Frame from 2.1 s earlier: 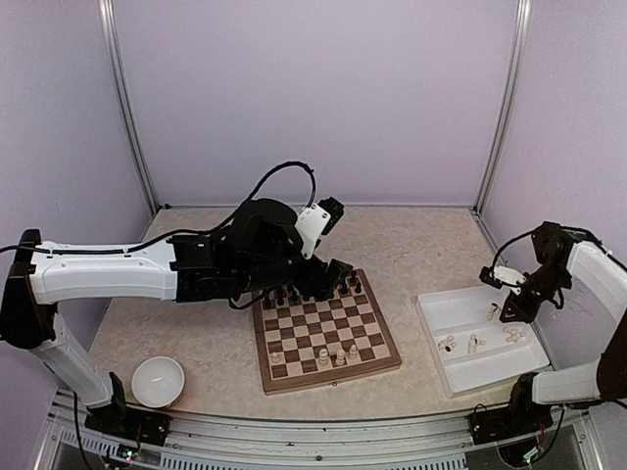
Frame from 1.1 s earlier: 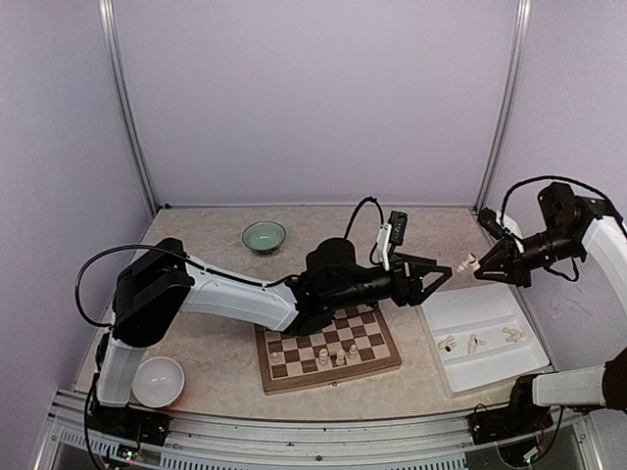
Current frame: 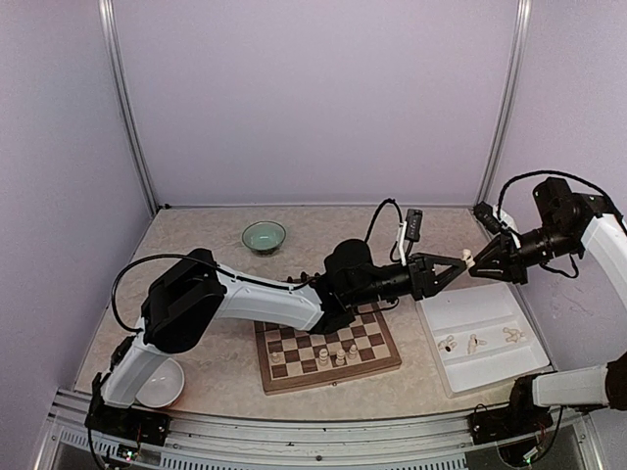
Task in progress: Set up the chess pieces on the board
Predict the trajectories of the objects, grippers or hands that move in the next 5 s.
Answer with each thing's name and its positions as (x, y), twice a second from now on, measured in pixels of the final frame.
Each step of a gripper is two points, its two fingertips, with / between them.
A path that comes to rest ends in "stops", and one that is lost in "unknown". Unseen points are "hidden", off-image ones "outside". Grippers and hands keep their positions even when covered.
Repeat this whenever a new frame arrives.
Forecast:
white chess bishop: (466, 256) (460, 256) hidden hidden hidden hidden hidden hidden hidden hidden (275, 337)
white chess knight: (470, 262) (465, 261) (458, 265) (450, 272) (445, 276) (444, 277) (443, 278) (443, 279) (442, 279) stops
robot's left gripper: (459, 264)/(464, 266) (458, 268)/(463, 269) (436, 276)/(438, 276) (356, 257)/(361, 259) (254, 299)/(258, 303) (257, 314)/(260, 319) (256, 329)/(257, 334) (257, 337)/(259, 343) (261, 329)/(266, 342) (272, 313)/(281, 326) (270, 324)/(279, 334)
robot's right gripper: (470, 272)/(471, 267) (466, 271)/(466, 267) (463, 273)/(463, 269) (450, 286)/(451, 282) (445, 284)/(446, 280) (445, 285)/(446, 281) (443, 287)/(444, 283) (443, 287)/(444, 283) (443, 287)/(444, 283) (441, 290)/(442, 286) (439, 291)/(440, 287)

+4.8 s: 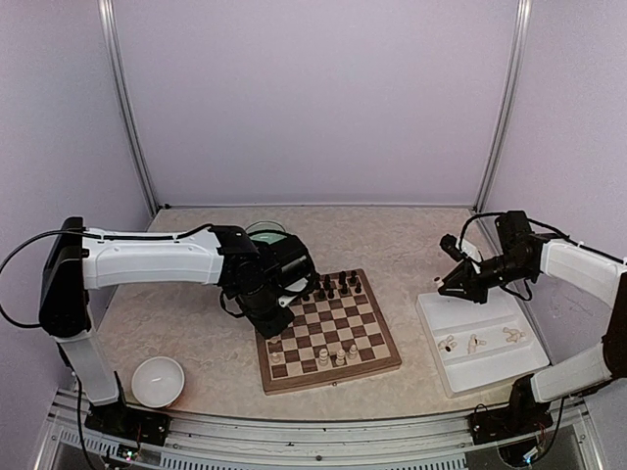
white chess bishop: (275, 337) (275, 338) (273, 335) (283, 346) (293, 356) (302, 365) stops
white chess knight: (439, 282) (438, 283) (438, 283) (437, 284) (437, 284) (436, 285) (435, 286) (435, 285) (431, 282) (419, 293) (416, 297)
robot's left gripper: (269, 322)/(279, 333) (270, 329)/(277, 336) (274, 329)/(277, 332) (303, 343)/(306, 347) (301, 359)/(304, 362) (301, 361)/(304, 365) (305, 362)/(308, 365) (304, 359)/(309, 365) (302, 332)/(310, 341) (275, 354)/(280, 360) (294, 363)/(297, 366)
robot's right gripper: (440, 291)/(441, 287) (438, 291)/(440, 287) (439, 291)/(440, 288) (437, 292)/(439, 288) (437, 293)/(438, 289) (437, 293)/(438, 289) (436, 293)/(437, 289) (436, 294)/(437, 290) (434, 286)/(435, 282) (421, 300)/(421, 295) (420, 304)/(420, 299)

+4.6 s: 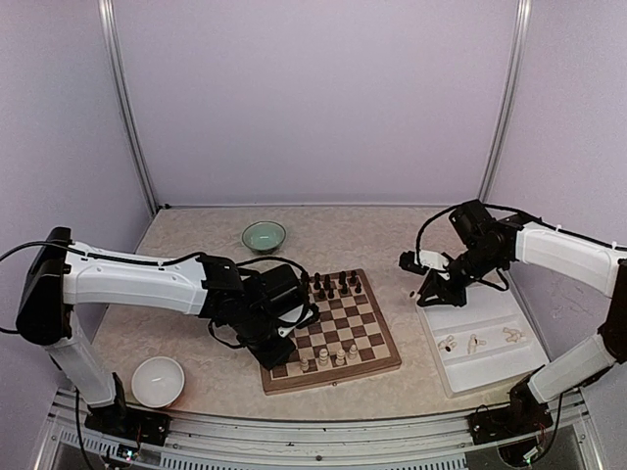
white chess knight: (415, 296) (416, 298) (414, 302) (407, 310) (401, 307) (379, 286) (367, 278) hidden hidden hidden hidden
robot's left gripper: (281, 358)/(285, 363) (295, 365)/(298, 367) (299, 367)/(301, 370) (291, 356)/(294, 360) (283, 303)/(288, 307) (291, 272)/(303, 276) (340, 277)/(350, 278) (359, 275)/(368, 275) (359, 275)/(369, 275) (355, 275)/(366, 274) (361, 275)/(366, 274)
robot's right gripper: (419, 303)/(420, 298) (420, 305)/(420, 300) (421, 308)/(422, 303) (414, 317)/(414, 311) (410, 306)/(408, 301) (379, 283)/(378, 277) (371, 286)/(370, 280) stops

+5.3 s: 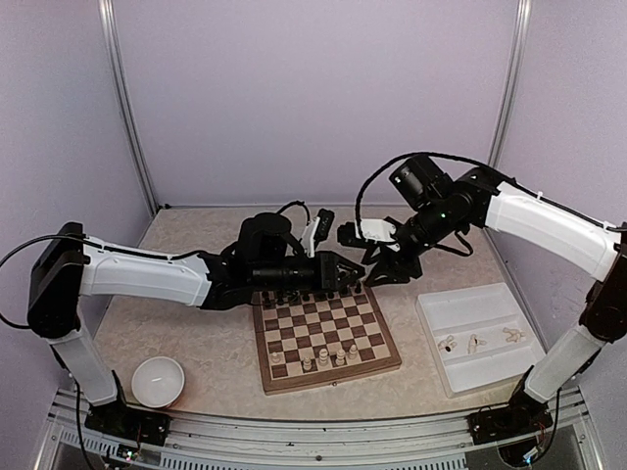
white chess knight: hidden (361, 240) (363, 235) (368, 234) (365, 231) (362, 272) (362, 339) (367, 346) (368, 350) stops
robot's left gripper: (358, 272)/(362, 271) (351, 238)/(354, 237) (353, 231)/(355, 230) (361, 234)/(365, 233) (363, 233)/(372, 233) (266, 171)/(292, 175) (207, 183)/(245, 190) (203, 179)/(240, 184) (205, 182)/(242, 187) (209, 184)/(246, 189) (211, 185)/(247, 191)
robot's right gripper: (368, 284)/(366, 263) (389, 251)/(386, 242) (380, 239)/(372, 237) (374, 238)/(369, 239) (372, 236)/(371, 237) (361, 259)/(360, 256) (375, 344)/(373, 341) (374, 347)/(373, 343) (371, 349)/(370, 346) (369, 354)/(367, 349) (369, 356)/(365, 346)

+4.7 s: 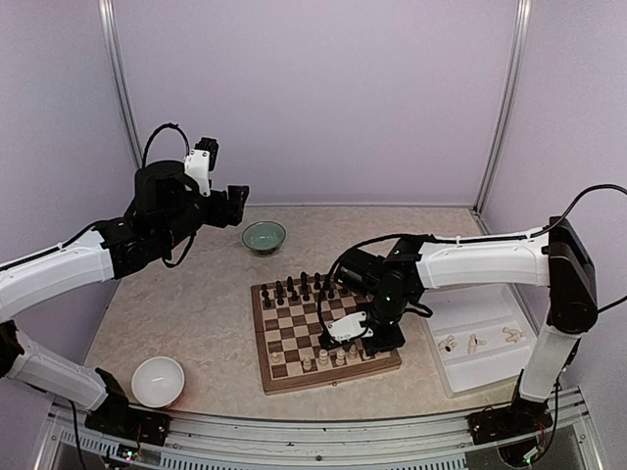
white chess pawn: (480, 342) (480, 342) (480, 342) (480, 342) (480, 342) (478, 332) (456, 303) (432, 292) hidden hidden (393, 232)
robot's left gripper: (210, 184)/(246, 189) (212, 187)/(249, 193) (227, 190)/(263, 199) (253, 210)/(286, 225) (261, 214)/(292, 230) (307, 231)/(332, 245) (389, 288)/(409, 295) (407, 277)/(421, 277) (415, 288)/(423, 288) (413, 283)/(417, 282) (385, 241)/(388, 241)
robot's right gripper: (369, 355)/(366, 347) (372, 357)/(368, 344) (441, 323)/(442, 309) (483, 338)/(485, 331) (480, 348)/(482, 340) (483, 335)/(484, 332) (462, 293)/(462, 289) (427, 296)/(427, 293) (420, 295)/(419, 292) (418, 293)/(418, 278) (420, 228)/(419, 222)

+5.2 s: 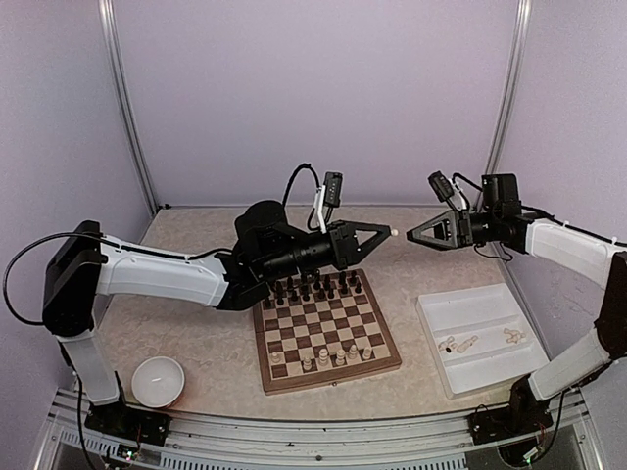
white chess pawn: (393, 232) (399, 236) (403, 235) hidden (384, 241) (381, 277) (379, 314) (375, 338) stops
robot's left gripper: (385, 231)/(388, 231) (390, 236)/(393, 236) (395, 234)/(398, 234) (398, 232)/(402, 233) (337, 200)/(354, 204) (233, 180)/(257, 184) stops
robot's right gripper: (414, 234)/(409, 236) (411, 232)/(403, 236) (406, 235)/(402, 237) (405, 235)/(404, 235) (390, 236)/(390, 234) (393, 316)/(393, 313) (387, 335)/(387, 331) (376, 338)/(376, 335) stops

